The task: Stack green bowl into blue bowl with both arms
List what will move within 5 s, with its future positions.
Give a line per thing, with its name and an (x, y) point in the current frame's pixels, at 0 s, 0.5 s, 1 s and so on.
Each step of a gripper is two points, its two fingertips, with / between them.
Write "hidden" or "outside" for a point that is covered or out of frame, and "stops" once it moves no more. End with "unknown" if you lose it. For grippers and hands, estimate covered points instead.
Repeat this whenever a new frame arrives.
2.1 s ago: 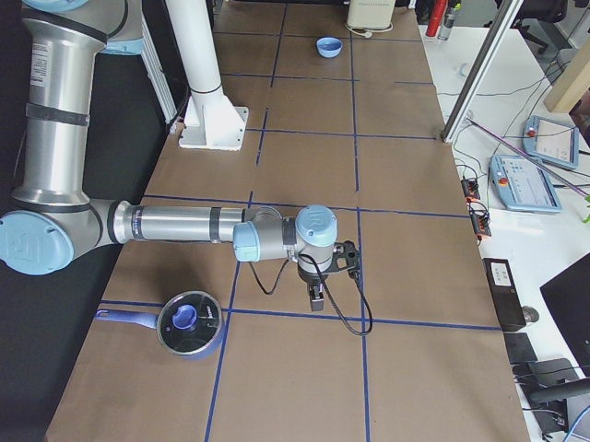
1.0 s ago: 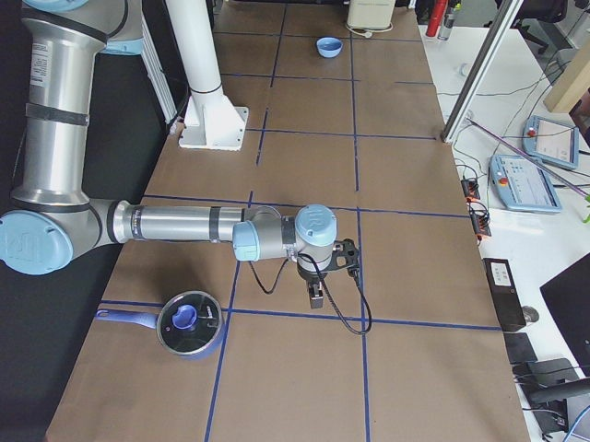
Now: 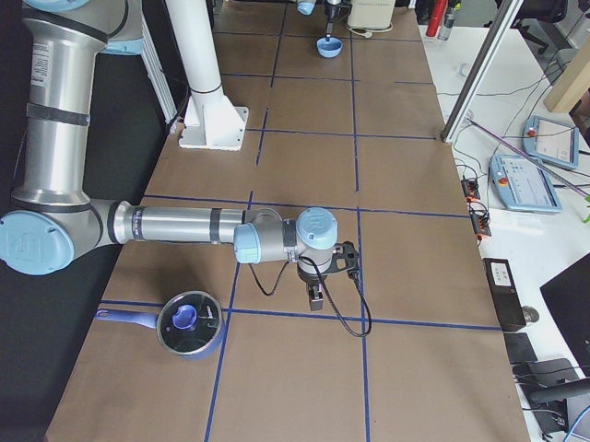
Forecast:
blue bowl: (329, 47) (332, 51) (329, 84) (324, 109) (319, 117) (313, 125) stops
green bowl: hidden hidden hidden (303, 249) (303, 249) (303, 249) hidden hidden hidden hidden (326, 109)
left gripper: (316, 310)/(315, 303) (316, 308)/(315, 301) (320, 300)/(319, 292) (323, 293)/(322, 285) (324, 288)/(323, 280) (325, 282)/(323, 275) (320, 279)/(318, 271) (313, 277)/(312, 266) (313, 236)/(312, 227) (319, 168)/(319, 162) (322, 120)/(322, 115)
right gripper: (328, 42)/(328, 39) (332, 47)/(332, 44) (328, 80)/(328, 76) (324, 104)/(324, 99) (321, 109)/(321, 105) (318, 115)/(318, 111) (320, 114)/(320, 109) (323, 111)/(322, 106) (329, 99)/(328, 95) (338, 81)/(336, 77) (344, 68)/(342, 64)

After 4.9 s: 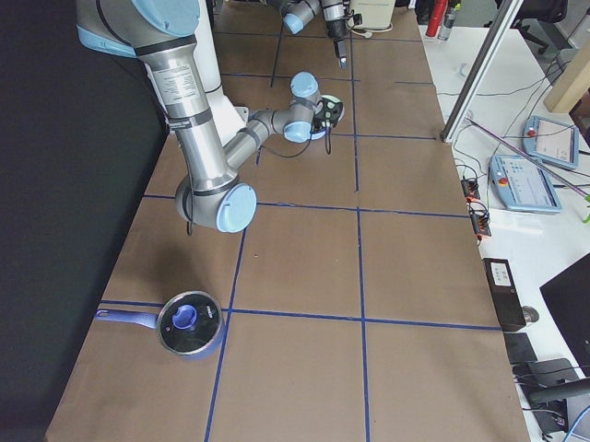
green bowl: (327, 109) (324, 110) (321, 112) (317, 117) (313, 123) stops
left gripper: (324, 120)/(324, 115) (319, 120)/(320, 116) (314, 120)/(316, 117) (310, 123)/(312, 119) (308, 137)/(311, 131) (310, 169)/(310, 163) (315, 214)/(314, 206) (322, 267)/(321, 259) (330, 320)/(329, 312) (332, 330)/(331, 321) (331, 322)/(330, 314)

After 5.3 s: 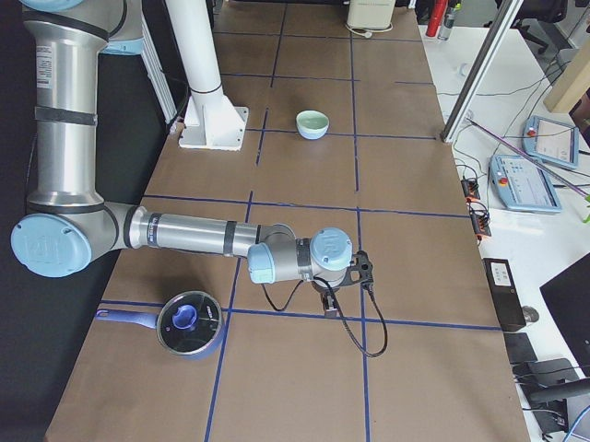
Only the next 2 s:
left gripper: (331, 318)/(330, 309) (325, 315)/(325, 307) (320, 313)/(319, 305) stops

